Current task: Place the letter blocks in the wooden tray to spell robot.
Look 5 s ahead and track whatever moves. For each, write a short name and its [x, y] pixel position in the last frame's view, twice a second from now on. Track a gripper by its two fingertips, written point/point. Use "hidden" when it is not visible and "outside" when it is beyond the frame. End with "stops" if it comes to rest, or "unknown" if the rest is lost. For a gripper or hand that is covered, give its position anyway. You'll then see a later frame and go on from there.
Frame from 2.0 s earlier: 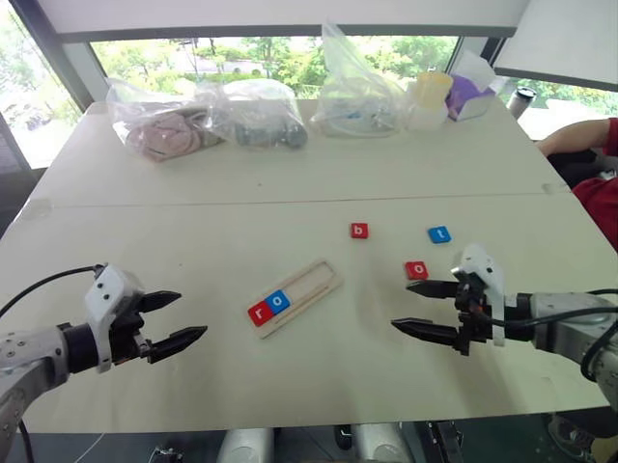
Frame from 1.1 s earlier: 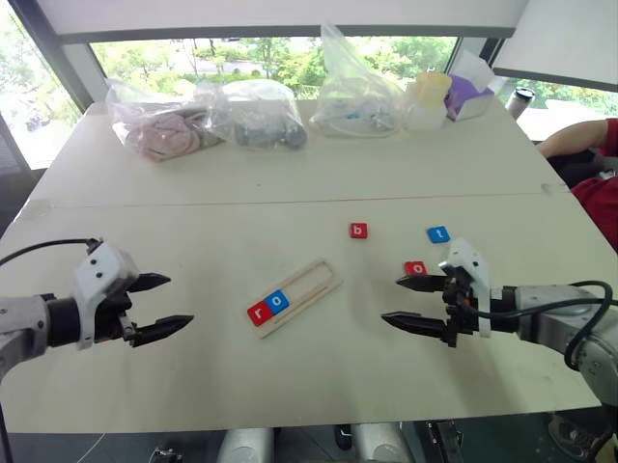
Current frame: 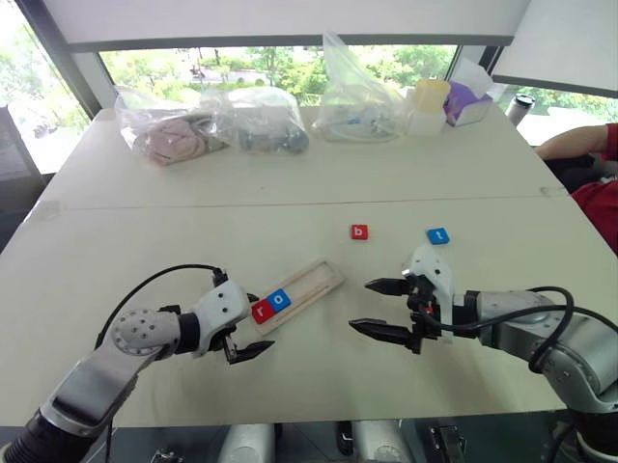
wooden tray: [295, 297] [292, 299] [287, 298] [287, 297] [288, 297] [288, 297] [289, 295] [297, 283] [288, 284] stops
red letter r block: [262, 312] [256, 306] [250, 290] [251, 290] [251, 290] [251, 291] [251, 292] [261, 280] [251, 281] stops
blue letter o block: [279, 300] [275, 298] [269, 291] [270, 291] [270, 291] [270, 291] [270, 291] [280, 280] [270, 280] stops
left gripper: [260, 299]/[275, 341] [252, 290]/[257, 316] [251, 271]/[247, 296] [250, 274]/[247, 314] [250, 262]/[248, 306] [256, 276]/[247, 316] [254, 279]/[249, 314] [264, 261]/[260, 302] [246, 262]/[241, 304] [231, 237]/[241, 279] [228, 228]/[248, 269]
right gripper: [364, 285]/[348, 322] [367, 284]/[351, 319] [375, 285]/[353, 318] [374, 281]/[353, 314] [373, 280]/[354, 314] [377, 282]/[354, 314] [377, 281]/[353, 312] [377, 277]/[352, 307] [389, 251]/[359, 271] [361, 230]/[344, 249] [351, 221]/[341, 235]

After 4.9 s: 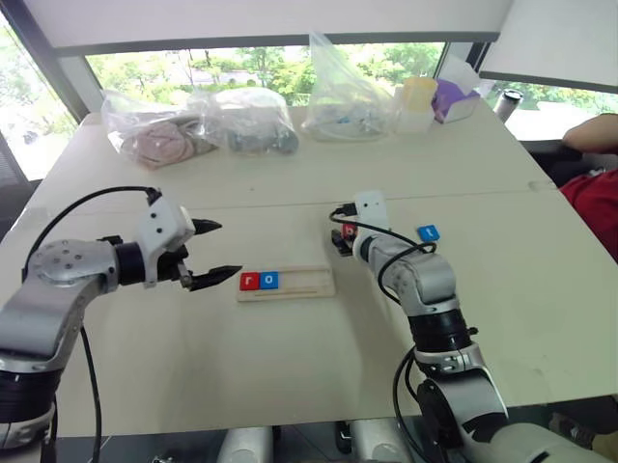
wooden tray: [288, 284] [288, 284] [288, 284] [288, 284] [288, 284] [288, 284] [288, 284] [288, 284] [288, 284] [287, 276] [287, 270]
red letter b block: [350, 231] [384, 231] [396, 273] [401, 296] [403, 297] [403, 297] [356, 269] [312, 273] [293, 278] [289, 271] [288, 266]
left gripper: [222, 226]/[243, 266] [251, 237]/[265, 282] [269, 260]/[278, 308] [272, 274]/[278, 323] [266, 282]/[271, 335] [263, 284]/[269, 336] [233, 278]/[241, 325] [213, 282]/[227, 326] [211, 281]/[227, 324] [215, 279]/[231, 322] [217, 277]/[233, 319]
right gripper: [344, 220]/[333, 234] [381, 223]/[374, 239] [391, 258]/[379, 272] [401, 279]/[380, 304] [409, 283]/[394, 321] [404, 284]/[397, 315] [360, 261]/[353, 282] [317, 263]/[314, 284] [297, 266]/[296, 288] [293, 259]/[290, 294] [292, 244]/[285, 285]

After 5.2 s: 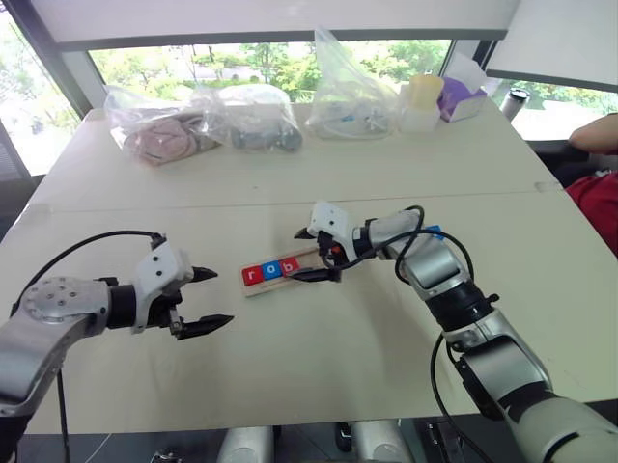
red letter o block: hidden hidden hidden [412, 270] [412, 269] [412, 268] [371, 262] [311, 256] [302, 256] stops
left gripper: [218, 275]/[235, 316] [221, 277]/[238, 318] [221, 276]/[238, 317] [235, 266]/[251, 308] [245, 268]/[256, 313] [248, 279]/[254, 326] [238, 282]/[245, 328] [220, 277]/[233, 320] [218, 275]/[234, 317] [222, 275]/[238, 315] [229, 274]/[244, 315]
right gripper: [294, 236]/[284, 276] [296, 235]/[291, 275] [295, 234]/[294, 275] [390, 221]/[357, 239] [406, 247]/[383, 263] [407, 254]/[399, 274] [367, 253]/[367, 273] [306, 247]/[309, 268] [297, 246]/[300, 267] [299, 230]/[301, 255] [331, 202]/[326, 231]

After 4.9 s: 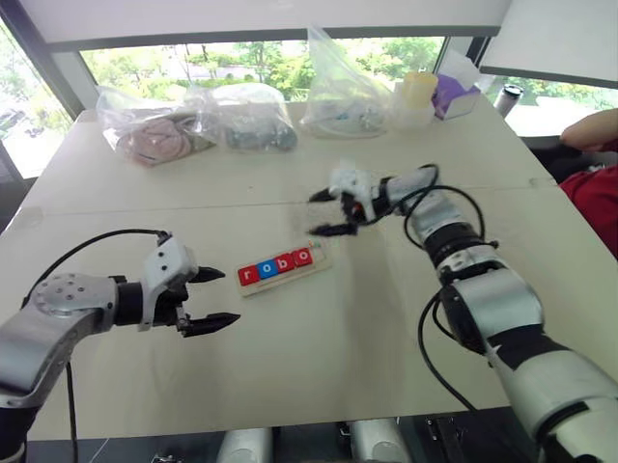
blue letter t block: hidden [428, 231] [428, 231] [417, 241] [394, 271] [394, 271] [394, 271] [394, 271] [321, 243] [323, 250] [325, 251]
left gripper: [226, 275]/[241, 315] [239, 268]/[253, 312] [244, 265]/[256, 308] [248, 266]/[260, 309] [254, 269]/[265, 314] [256, 273]/[263, 321] [250, 281]/[257, 329] [240, 287]/[248, 334] [208, 293]/[218, 337] [207, 300]/[220, 342] [209, 294]/[224, 337]
right gripper: [307, 201]/[307, 231] [429, 209]/[404, 228] [423, 221]/[408, 235] [412, 232]/[407, 249] [394, 257]/[384, 275] [418, 232]/[384, 257] [407, 253]/[399, 290] [394, 260]/[392, 282] [321, 233]/[322, 254] [323, 239]/[325, 259] [324, 240]/[327, 260]

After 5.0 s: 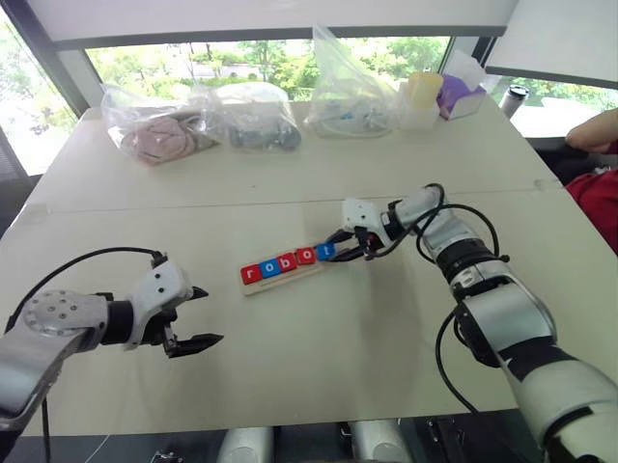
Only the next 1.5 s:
blue letter t block: [325, 251] [319, 252] [315, 252] [313, 252]
right gripper: [324, 240]/[327, 260] [319, 242]/[321, 262] [312, 234]/[317, 262] [322, 219]/[324, 250]

